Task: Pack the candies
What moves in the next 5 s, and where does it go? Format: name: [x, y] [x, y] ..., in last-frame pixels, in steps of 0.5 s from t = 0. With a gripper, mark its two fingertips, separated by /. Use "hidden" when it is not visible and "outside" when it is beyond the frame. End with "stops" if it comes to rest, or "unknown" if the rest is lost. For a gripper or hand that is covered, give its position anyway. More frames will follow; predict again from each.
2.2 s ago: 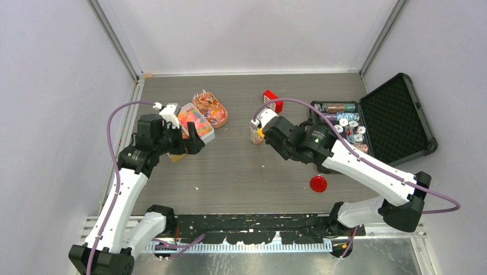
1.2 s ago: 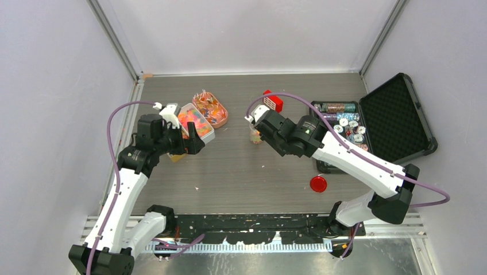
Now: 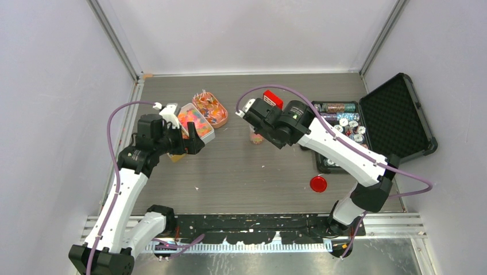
yellow plastic scoop: hidden hidden hidden [215, 116] [207, 122] [199, 127] [195, 127] [193, 126] stops
robot's left gripper: [183, 142]/[204, 143] [178, 142]/[200, 141] [173, 125]/[186, 117] [158, 110]/[168, 101] [157, 109]/[159, 106] [165, 110]/[166, 109] [168, 112]/[169, 110] stops
robot's right gripper: [280, 139]/[285, 133] [283, 134]/[286, 128] [267, 139]/[269, 132] [228, 121]/[232, 116] [210, 124]/[214, 120] [210, 135]/[215, 131] [209, 137]/[213, 133] [208, 136]/[212, 132] [205, 133]/[208, 129] stops

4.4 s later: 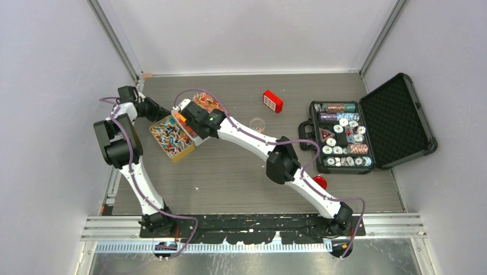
yellow plastic scoop: [189, 123] [189, 124] [197, 117] [208, 108] [226, 104] [256, 113] [275, 120] [267, 124] [262, 122] [250, 116] [243, 116]
robot's left gripper: [170, 114]/[171, 112] [170, 114]/[171, 112] [170, 114]/[171, 112] [163, 105]/[166, 100] [160, 106]/[173, 93] [161, 109]/[176, 96] [161, 109]/[176, 97] [161, 109]/[176, 97] [161, 109]/[176, 98] [189, 105]/[199, 97] [215, 108]/[219, 101]
robot's right gripper: [203, 132]/[207, 128] [203, 132]/[206, 129] [205, 133]/[209, 130] [212, 125]/[216, 120] [256, 122]/[260, 117] [290, 128]/[293, 123] [293, 131]/[295, 124] [287, 132]/[288, 125] [287, 129]/[287, 123] [277, 130]/[279, 123] [263, 132]/[266, 126]

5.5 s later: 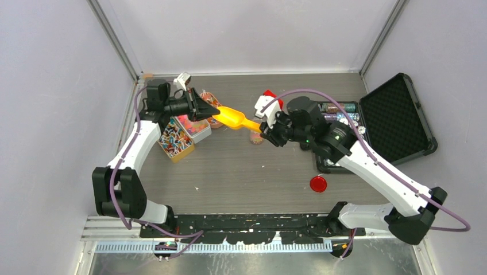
yellow plastic scoop: [237, 120] [237, 120] [231, 118] [235, 111] [222, 113] [208, 118] [196, 122] hidden hidden hidden [195, 122]
robot's left gripper: [219, 112]/[220, 111] [219, 114]/[219, 113] [218, 119]/[218, 111] [185, 106]/[193, 92] [173, 97]/[174, 96] [170, 99]/[170, 99] [172, 106]/[172, 106] stops
robot's right gripper: [262, 134]/[265, 128] [258, 127]/[261, 122] [250, 119]/[253, 114] [248, 111]/[252, 107] [213, 114]/[218, 110] [201, 122]/[205, 118] [198, 123]/[202, 119] [198, 127]/[202, 123] [201, 133]/[205, 129] [203, 133]/[207, 130] [205, 133]/[209, 130]

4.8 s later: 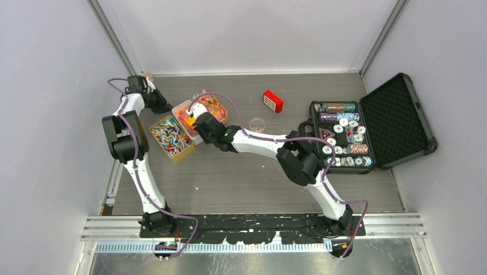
yellow plastic scoop: [195, 124] [197, 119] [199, 113] [201, 108] [226, 105] [256, 103] [267, 111] [273, 122] [274, 129] [271, 128] [270, 128]
robot's left gripper: [174, 109]/[174, 108] [174, 109]/[174, 109] [168, 108]/[176, 101] [160, 97]/[174, 84] [165, 91]/[181, 81] [190, 123]/[207, 118] [196, 138]/[214, 139] stops
robot's right gripper: [205, 133]/[209, 130] [208, 134]/[212, 130] [208, 133]/[212, 129] [213, 123]/[217, 120] [237, 120]/[242, 116] [267, 124]/[273, 120] [292, 138]/[298, 134] [292, 143]/[297, 138] [288, 144]/[293, 139] [285, 142]/[290, 137] [284, 143]/[288, 138]

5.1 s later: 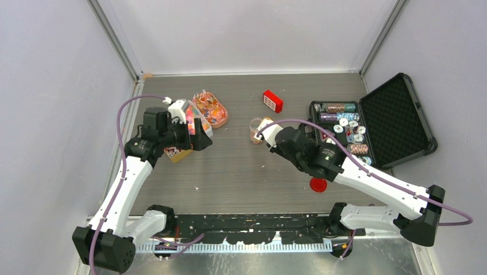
yellow plastic scoop: [270, 128] [270, 127] [270, 127] [270, 127] hidden hidden hidden hidden [290, 130] [288, 136] hidden
robot's right gripper: [284, 143]/[287, 138] [283, 141]/[287, 136] [283, 141]/[287, 136] [283, 140]/[286, 135] [283, 140]/[287, 134] [283, 137]/[286, 131] [282, 134]/[283, 128] [288, 132]/[291, 126] [293, 141]/[298, 137] [286, 145]/[291, 143] [284, 150]/[289, 149]

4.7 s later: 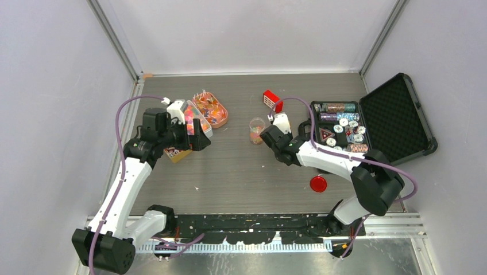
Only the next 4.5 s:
robot's right gripper: [284, 147]/[290, 146] [283, 150]/[289, 149] [287, 148]/[301, 149] [305, 158]/[322, 168] [315, 170]/[330, 182] [313, 173]/[327, 186] [313, 173]/[325, 186] [308, 172]/[317, 182] [297, 170]/[305, 179] [319, 167]/[326, 178]

